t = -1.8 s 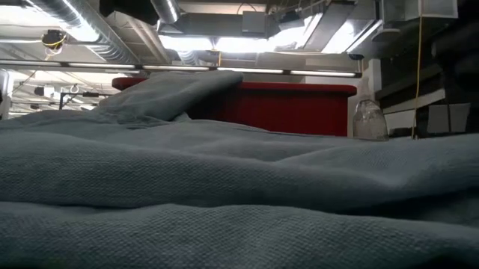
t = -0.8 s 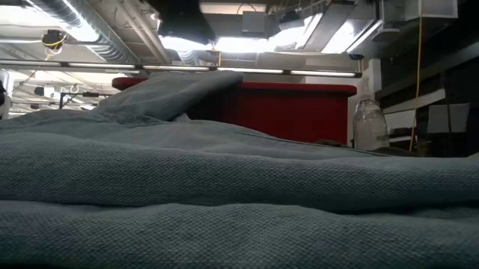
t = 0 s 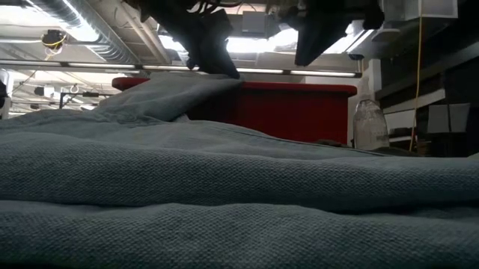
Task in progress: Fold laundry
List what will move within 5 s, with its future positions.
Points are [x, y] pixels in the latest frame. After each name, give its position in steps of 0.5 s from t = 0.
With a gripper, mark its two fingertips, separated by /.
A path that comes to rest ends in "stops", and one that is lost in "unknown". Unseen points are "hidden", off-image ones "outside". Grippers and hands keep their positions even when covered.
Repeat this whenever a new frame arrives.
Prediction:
light blue jeans: [223, 188] [223, 188] [223, 187] [223, 184] [221, 179] [221, 177] [221, 177] [221, 177] [221, 177] [222, 175] [225, 170]
left gripper: [239, 78]/[210, 74] [240, 78]/[227, 77] [248, 66]/[241, 66] [247, 38]/[241, 40] [238, 11]/[232, 13] [233, 1]/[227, 3] [232, 1]/[226, 3] stops
right gripper: [296, 64]/[305, 66] [295, 73]/[303, 75] [294, 77]/[302, 79] [289, 61]/[295, 64] [276, 43]/[282, 47] [260, 48]/[265, 54] [244, 63]/[248, 74] [232, 65]/[235, 76] [228, 69]/[232, 78] [250, 63]/[253, 67] [283, 29]/[286, 33]

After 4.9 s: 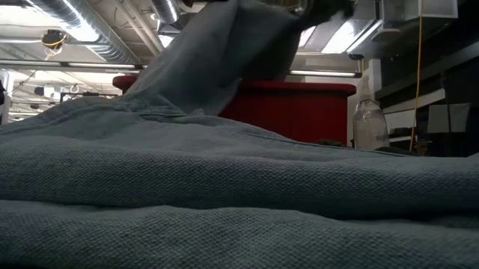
left gripper: [230, 1]/[224, 3] [227, 2]/[221, 5] [225, 11]/[220, 13] [220, 22]/[214, 25] [211, 35]/[206, 37] [219, 20]/[201, 18] [248, 16]/[227, 16] [280, 16]/[259, 20] [298, 24]/[279, 29] [291, 43]/[280, 47] [277, 39]/[271, 42]
right gripper: [275, 35]/[278, 40] [308, 9]/[312, 13] [321, 9]/[325, 13] [322, 14]/[327, 18] [317, 33]/[322, 37] [314, 41]/[319, 45] [313, 42]/[318, 46] [312, 42]/[318, 46] [310, 41]/[315, 45] [305, 40]/[311, 43] [297, 30]/[304, 35]

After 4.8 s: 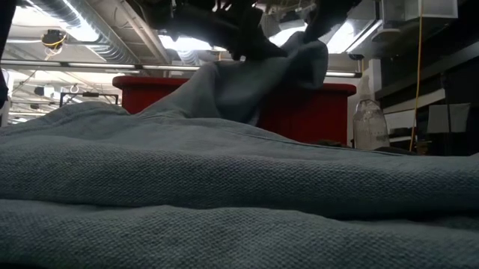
light blue jeans: [228, 179] [226, 176] [223, 173] [223, 172] [223, 171] [224, 169] [225, 168] [227, 167] [232, 163] [242, 161] [248, 166]
left gripper: [287, 55]/[281, 58] [262, 15]/[256, 18] outside outside outside outside outside outside outside outside [286, 43]/[279, 46]
right gripper: [302, 40]/[308, 43] [288, 15]/[299, 24] [288, 9]/[298, 28] [271, 40]/[280, 52] [254, 70]/[261, 76] [263, 58]/[269, 62] [278, 36]/[283, 40] outside outside outside [421, 54]/[427, 57]

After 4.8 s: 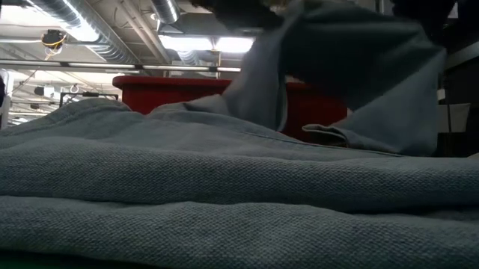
light blue jeans: [250, 163] [244, 172] [247, 174] stops
left gripper: [284, 22]/[278, 26] [289, 74]/[282, 77] [279, 33]/[243, 34] [259, 43]/[211, 43] [245, 36]/[198, 37] [234, 30]/[188, 32] [229, 25]/[185, 29] [233, 20]/[185, 27] [233, 19]/[185, 26] [215, 12]/[182, 21] [197, 5]/[179, 16]
right gripper: [428, 39]/[435, 42] [409, 78]/[416, 79] [443, 107]/[450, 108] [427, 111]/[433, 111] [419, 103]/[436, 111] [406, 93]/[430, 104] [389, 71]/[417, 80] [391, 18]/[437, 37] [419, 49]/[433, 51] outside outside

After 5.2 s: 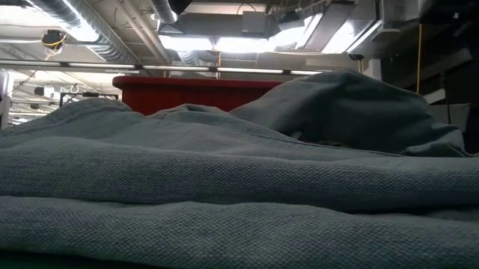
light blue jeans: [246, 176] [246, 176] [246, 176] [246, 176] [246, 176] [242, 164] [237, 150] [218, 143] [187, 121] [176, 121] [172, 120]

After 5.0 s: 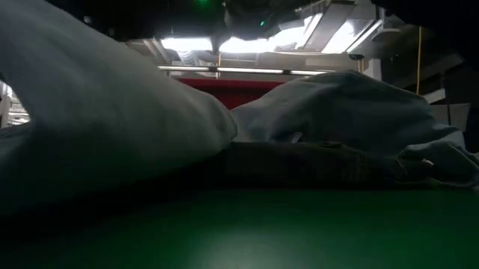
light blue jeans: [172, 120] [172, 121] [178, 129] [178, 130] [178, 130] [178, 130] [177, 130] [177, 130] [177, 130] [177, 130] [180, 137]
left gripper: outside outside outside outside [43, 18]/[21, 25] [53, 46]/[25, 50] [54, 86]/[22, 86] [39, 102]/[12, 102] [33, 105]/[16, 105] [30, 106]/[22, 106] [48, 99]/[40, 99]
right gripper: [19, 4]/[19, 10] [26, 16]/[26, 23] [22, 18]/[26, 42] [73, 18]/[85, 49] [196, 20]/[212, 35] [281, 23]/[298, 32] [313, 34]/[330, 45] [318, 46]/[336, 57] stops

